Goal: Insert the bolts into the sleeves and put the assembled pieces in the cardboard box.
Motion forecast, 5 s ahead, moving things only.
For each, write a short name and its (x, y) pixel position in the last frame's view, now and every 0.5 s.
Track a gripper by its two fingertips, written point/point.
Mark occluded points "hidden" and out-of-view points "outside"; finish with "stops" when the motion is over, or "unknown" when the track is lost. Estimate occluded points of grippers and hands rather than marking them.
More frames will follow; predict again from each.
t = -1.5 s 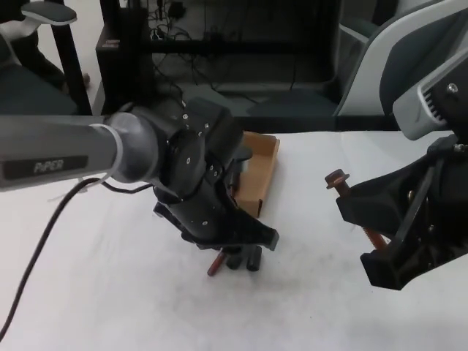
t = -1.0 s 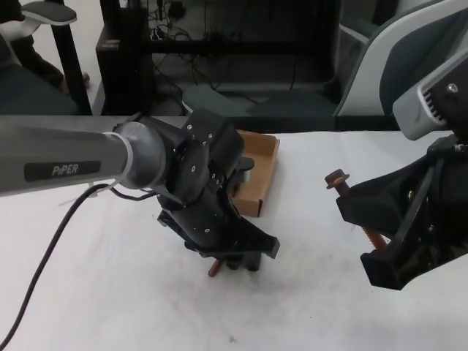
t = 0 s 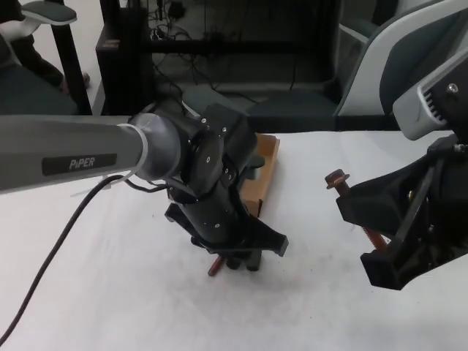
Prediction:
copper-colored bolt: (358, 211) (358, 211) (358, 211) (358, 211) (358, 212) (359, 218) (361, 233) stops
black cylindrical sleeve: (235, 257) (235, 256) (235, 256) (235, 255) (233, 255) (232, 256) (230, 258) (231, 262) (232, 266) stops
copper-colored bolt: (222, 254) (220, 254) (218, 253) (217, 252) (217, 252) (216, 252) (215, 252) (214, 252) (210, 249) (205, 246) (205, 246)
robot's left gripper: (231, 251)/(258, 260) (235, 258)/(260, 267) (238, 261)/(263, 271) (236, 259)/(249, 264) (236, 259)/(249, 264) (232, 260)/(246, 265) (223, 263)/(237, 268) (230, 270)/(245, 276) (222, 269)/(260, 282) (213, 264)/(250, 275) (211, 244)/(249, 256)
robot's right gripper: (351, 204)/(360, 197) (351, 204)/(360, 197) (351, 204)/(360, 197) (351, 204)/(360, 197) (351, 204)/(360, 197) (353, 222)/(360, 214) (355, 231)/(362, 223) stops

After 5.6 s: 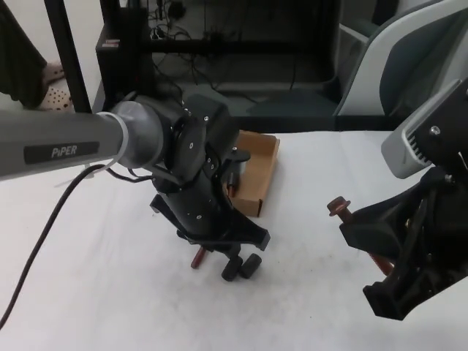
copper-colored bolt: (362, 236) (362, 236) (362, 236) (362, 236) (362, 236) (364, 234) (367, 232) (355, 210) (292, 157) (230, 104) (219, 99)
black cylindrical sleeve: (233, 268) (233, 268) (233, 268) (233, 268) (231, 270) (226, 272) (219, 276) (209, 245) (197, 214) (184, 182) (207, 199)
robot's left gripper: (218, 245)/(240, 254) (224, 251)/(246, 259) (220, 252)/(241, 261) (216, 265)/(237, 274) (223, 269)/(244, 277) (231, 272)/(244, 277) (217, 276)/(230, 281) (208, 241)/(222, 248) (214, 253)/(227, 264) (180, 183)/(190, 190) (202, 197)/(211, 205)
robot's right gripper: (355, 231)/(362, 223) (355, 231)/(362, 223) (355, 231)/(362, 223) (355, 231)/(362, 223) (355, 231)/(362, 223) (355, 231)/(362, 223) (359, 226)/(367, 219) (351, 209)/(360, 203) (276, 139)/(286, 138) (228, 92)/(237, 94) (217, 89)/(225, 92)

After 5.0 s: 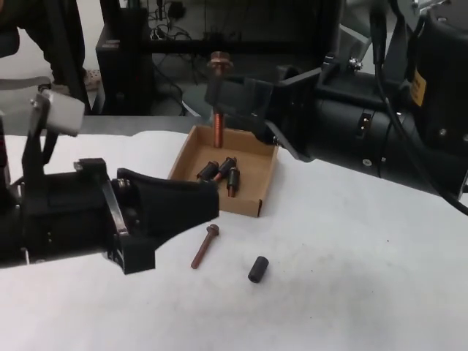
copper-colored bolt: (219, 99) (221, 98) (218, 100) (213, 101) (209, 101) (205, 102) (203, 110) (203, 125) (203, 140) (195, 153) (194, 166)
black cylindrical sleeve: (207, 199) (207, 183) (207, 176) (207, 173) (206, 168) (206, 163) hidden hidden hidden hidden hidden
robot's left gripper: (202, 197)/(211, 205) (200, 179)/(211, 187) (200, 178)/(211, 185) (200, 177)/(211, 183) (200, 165)/(210, 171) (199, 163)/(210, 169) (200, 161)/(210, 167) (199, 162)/(210, 169) (199, 165)/(210, 171) (195, 162)/(206, 168) (195, 162)/(206, 168)
robot's right gripper: (217, 89)/(225, 92) (215, 91)/(223, 93) (220, 88)/(228, 89) (216, 85)/(225, 87) (201, 95)/(209, 97) (195, 97)/(204, 99) (196, 114)/(206, 114) (192, 132)/(201, 131) (190, 137)/(201, 136) (136, 156)/(198, 143) (156, 153)/(219, 138)

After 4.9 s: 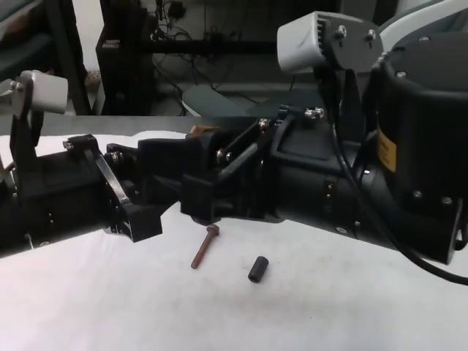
copper-colored bolt: (195, 167) (190, 165) (193, 190) (230, 162) (215, 147) (216, 169) (216, 180) stops
black cylindrical sleeve: hidden (189, 157) (193, 183) (230, 155) (216, 143) (216, 166) (217, 183) stops
robot's left gripper: (195, 164)/(206, 170) (187, 152)/(199, 159) (191, 178)/(205, 183) (234, 154)/(246, 157) (219, 147)/(230, 149) (219, 163)/(231, 164) (209, 148)/(245, 149) (185, 160)/(222, 160) (129, 202)/(172, 211) (88, 201)/(135, 219) (88, 201)/(135, 219)
robot's right gripper: (146, 157)/(208, 144) (224, 138)/(287, 124) (276, 245)/(335, 215) (308, 287)/(365, 250) (328, 260)/(380, 236) (332, 252)/(385, 231) (332, 252)/(384, 231) (362, 229)/(415, 208) (393, 250)/(445, 224) (380, 255)/(429, 230) (314, 256)/(367, 266)

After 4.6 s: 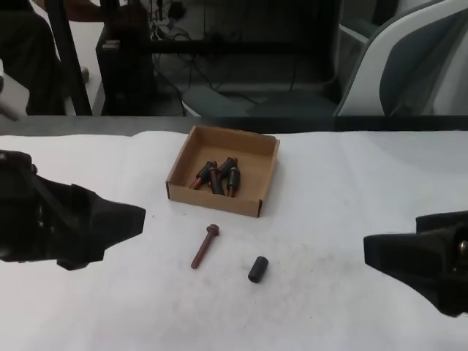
black cylindrical sleeve: (258, 270) (258, 270) (258, 270) (258, 270) (258, 270) (258, 270) (258, 270) (258, 270) (261, 261) (270, 211) (286, 170)
robot's left gripper: (88, 200)/(135, 218) (86, 201)/(133, 218) (70, 190)/(119, 216) (64, 185)/(114, 212) (62, 175)/(113, 203) (62, 175)/(113, 203) (61, 175)/(112, 203) (53, 172)/(105, 201) (46, 169)/(100, 198) (57, 164)/(109, 194) (113, 201)/(156, 221)
robot's right gripper: (378, 250)/(428, 228) (292, 250)/(346, 262) (230, 261)/(284, 277) (232, 246)/(279, 269) (233, 252)/(269, 269) (232, 263)/(268, 279) (236, 255)/(270, 272) (243, 263)/(271, 275) (251, 270)/(266, 275) (245, 220)/(260, 224) (278, 160)/(295, 162)

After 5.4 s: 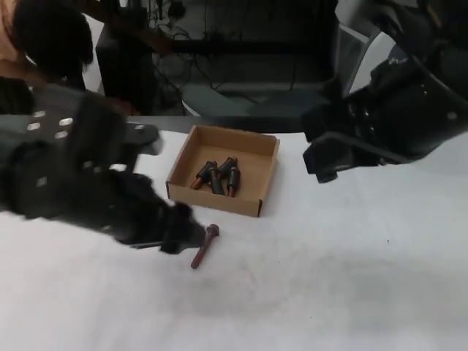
copper-colored bolt: (205, 246) (205, 246) (205, 246) (204, 248) (202, 250) (196, 252) (185, 217) (187, 142) (206, 105) (210, 102) (210, 102)
black cylindrical sleeve: (322, 165) (365, 241) (374, 252) (374, 252) (374, 252) (374, 252) (358, 233) (302, 205) (223, 194) (208, 177) (209, 168)
robot's left gripper: (163, 228)/(202, 241) (191, 232)/(227, 247) (195, 238)/(229, 255) (202, 231)/(234, 247) (205, 238)/(219, 246) (199, 244)/(212, 251) (189, 194)/(203, 198) (182, 124)/(197, 124) (204, 87)/(216, 89) (208, 81)/(219, 82) (208, 81)/(219, 82)
robot's right gripper: (314, 161)/(332, 159) (354, 236)/(371, 232) (364, 249)/(380, 245) (364, 249)/(380, 244) (364, 249)/(380, 244) (364, 249)/(380, 244) (363, 247)/(379, 243) (297, 194)/(309, 189) (212, 196)/(223, 191) (201, 174)/(212, 170) (204, 170)/(216, 166)

